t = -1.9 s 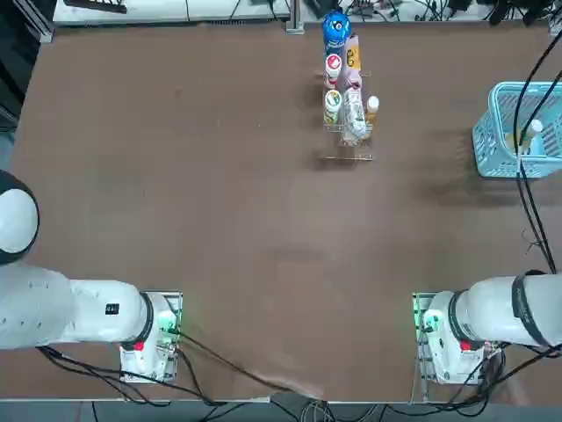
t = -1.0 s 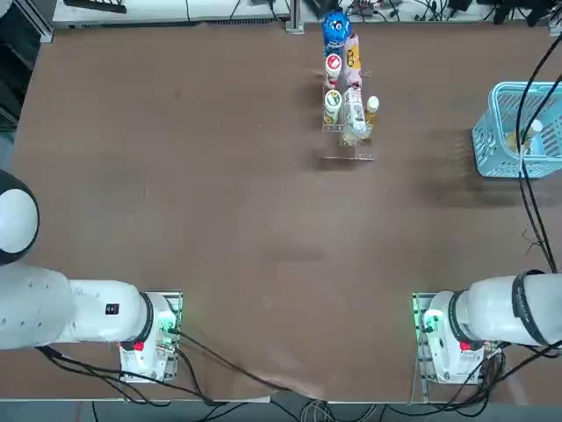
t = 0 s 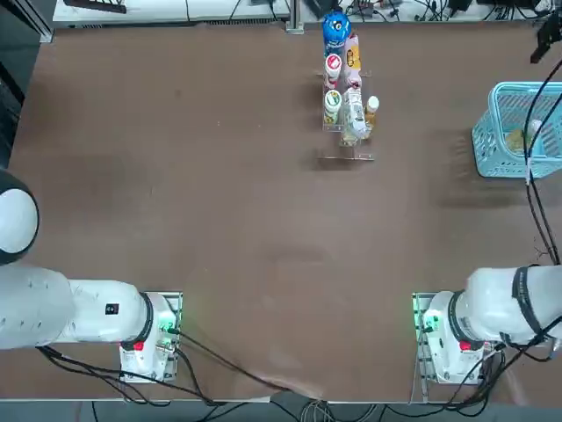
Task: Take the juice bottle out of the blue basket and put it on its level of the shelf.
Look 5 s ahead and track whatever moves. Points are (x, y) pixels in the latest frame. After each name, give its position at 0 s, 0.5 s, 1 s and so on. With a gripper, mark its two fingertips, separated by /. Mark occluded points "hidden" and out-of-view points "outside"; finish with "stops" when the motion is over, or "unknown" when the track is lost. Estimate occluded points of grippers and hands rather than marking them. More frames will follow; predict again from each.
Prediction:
right gripper: (533, 62)/(560, 64) (541, 79)/(560, 82) (538, 96)/(560, 98) (534, 100)/(560, 103) (530, 105)/(558, 108) (526, 112)/(553, 116) (523, 118)/(549, 121) (521, 122)/(546, 125) (518, 125)/(544, 128) (516, 128)/(541, 132) (515, 132)/(539, 135)

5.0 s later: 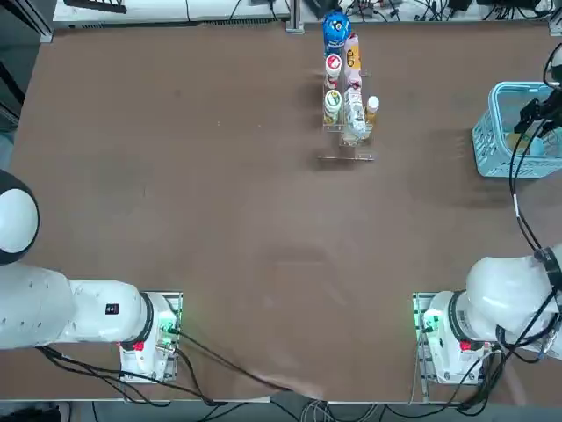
yellow juice bottle with white cap: (523, 136) (523, 136) (523, 136) (523, 136) (524, 135) (524, 134) (533, 123) (540, 105) (531, 76) (513, 52) (467, 54)
right gripper: (515, 132)/(539, 135) (516, 132)/(539, 136) (517, 134)/(537, 137) (518, 133)/(536, 136) (520, 130)/(534, 133) (522, 127)/(533, 130) (537, 111)/(546, 115) (548, 90)/(558, 94) (537, 62)/(548, 64) (517, 39)/(529, 41) (470, 44)/(482, 44)

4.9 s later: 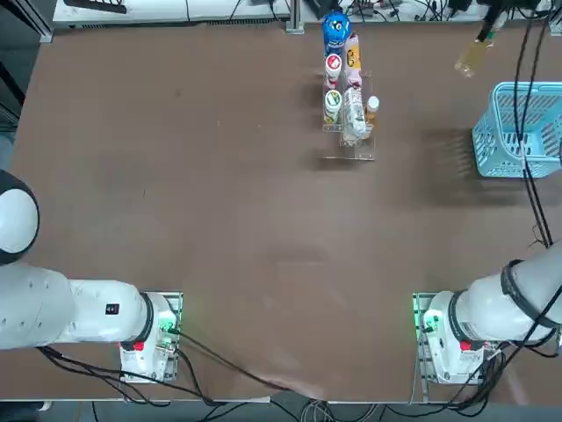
yellow juice bottle with white cap: (478, 51) (436, 64) (406, 67) (383, 70) (378, 73) (372, 76) stops
right gripper: (480, 40)/(493, 40) (438, 57)/(450, 56) (407, 62)/(418, 62) (384, 69)/(393, 68) (379, 74)/(387, 71) (374, 79)/(381, 75) (370, 82)/(378, 78) (369, 84)/(377, 79) (370, 79)/(380, 73) (384, 65)/(394, 57) (414, 39)/(426, 26)

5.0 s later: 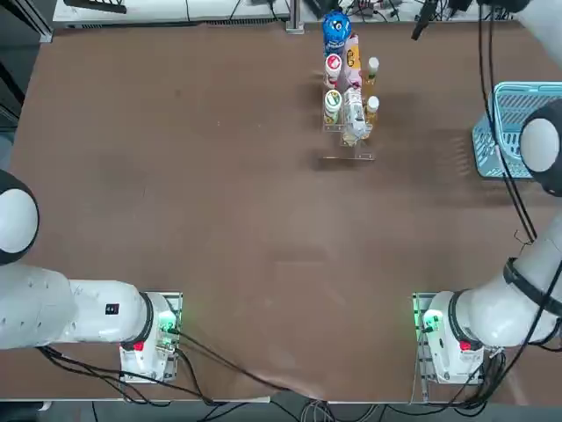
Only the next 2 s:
right gripper: (414, 39)/(426, 26) (439, 25)/(453, 14) (458, 25)/(486, 20) (471, 25)/(501, 23) (484, 26)/(516, 25)

